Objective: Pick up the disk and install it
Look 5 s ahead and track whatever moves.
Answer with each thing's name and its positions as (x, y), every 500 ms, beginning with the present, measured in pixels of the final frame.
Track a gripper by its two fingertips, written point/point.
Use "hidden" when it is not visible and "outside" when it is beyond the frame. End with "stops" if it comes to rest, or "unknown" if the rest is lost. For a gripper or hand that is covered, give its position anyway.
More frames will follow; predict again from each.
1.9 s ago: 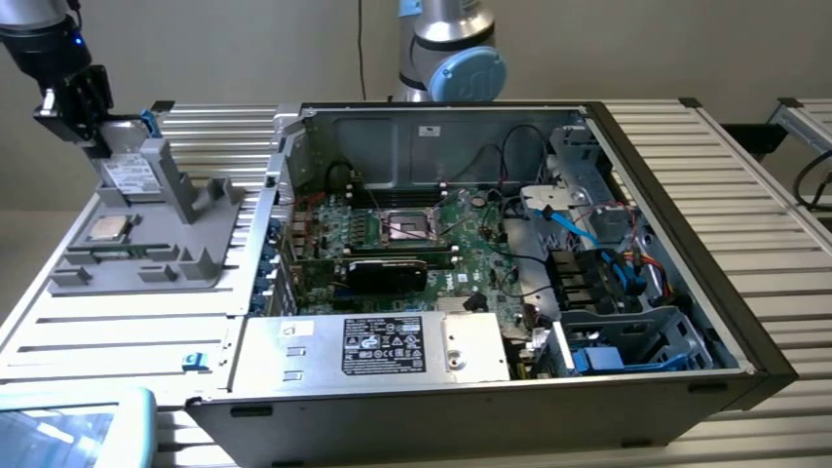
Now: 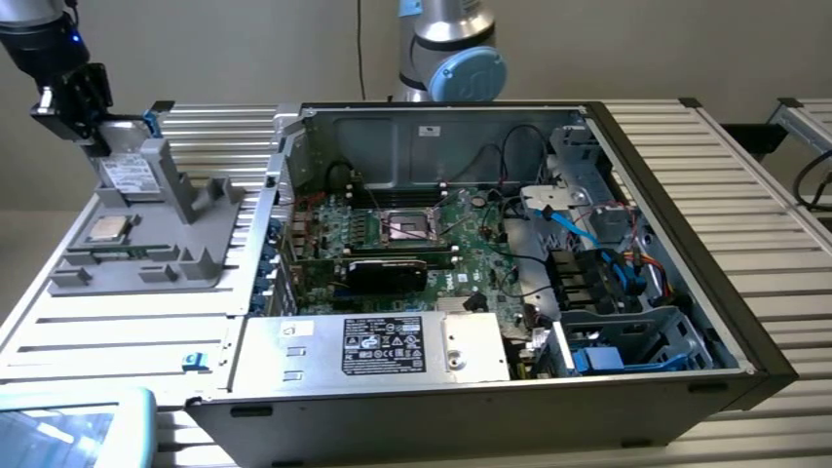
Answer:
hard disk in blue caddy: (134, 159) (134, 159) (133, 159) (133, 159) (133, 160) (133, 160) (132, 160) (131, 160) (128, 156) (125, 150) (122, 147)

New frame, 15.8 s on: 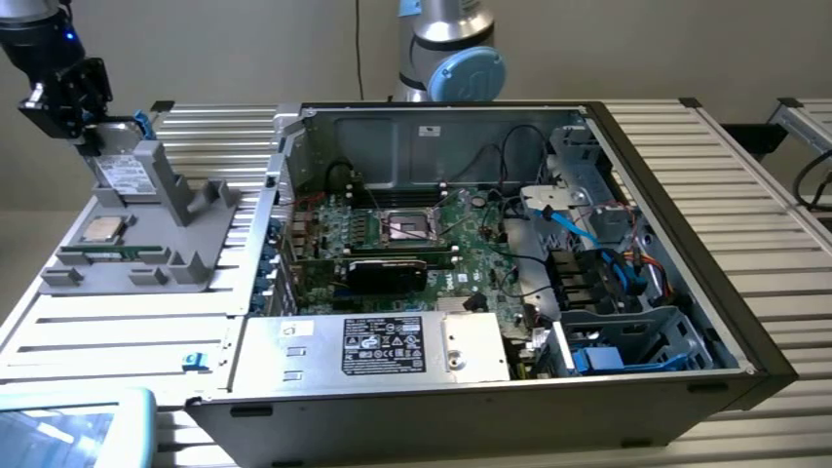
hard disk in blue caddy: (126, 161) (126, 161) (126, 161) (126, 161) (126, 161) (124, 156) (121, 151) (119, 145) (116, 140) (113, 134) (109, 129)
gripper: (111, 143)/(96, 160) (111, 143)/(96, 160) (111, 143)/(96, 160) (109, 146)/(99, 158) (109, 146)/(99, 158) (107, 143)/(98, 154) (107, 142)/(97, 153) (102, 133)/(92, 145) (98, 127)/(87, 138) (94, 120)/(83, 131) (90, 114)/(79, 125)

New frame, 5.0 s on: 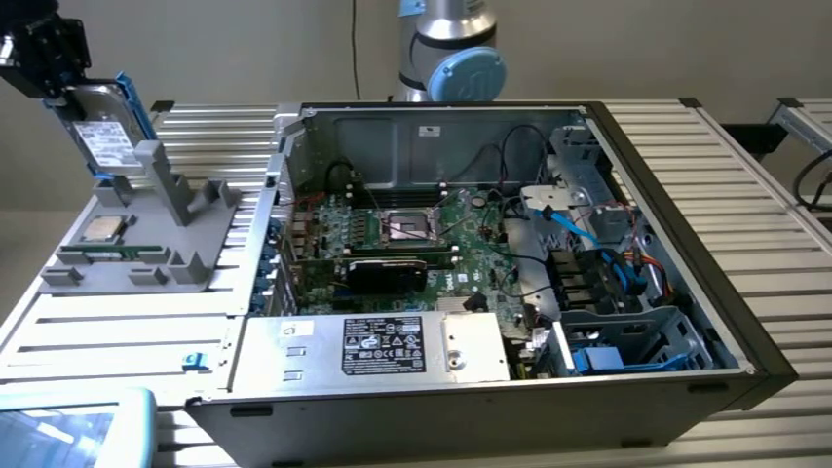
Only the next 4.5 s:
hard disk in blue caddy: (109, 129) (103, 115) (101, 100) (103, 86) (108, 75) (114, 69) (122, 62) (129, 54) (140, 44) (146, 38)
gripper: (90, 114)/(79, 125) (83, 101)/(71, 112) (79, 86)/(67, 97) (83, 72)/(70, 82) (87, 60)/(75, 70) (93, 52)/(81, 62) (100, 43)/(88, 53) (108, 35)/(96, 44) (118, 24)/(106, 34) (125, 13)/(113, 22)

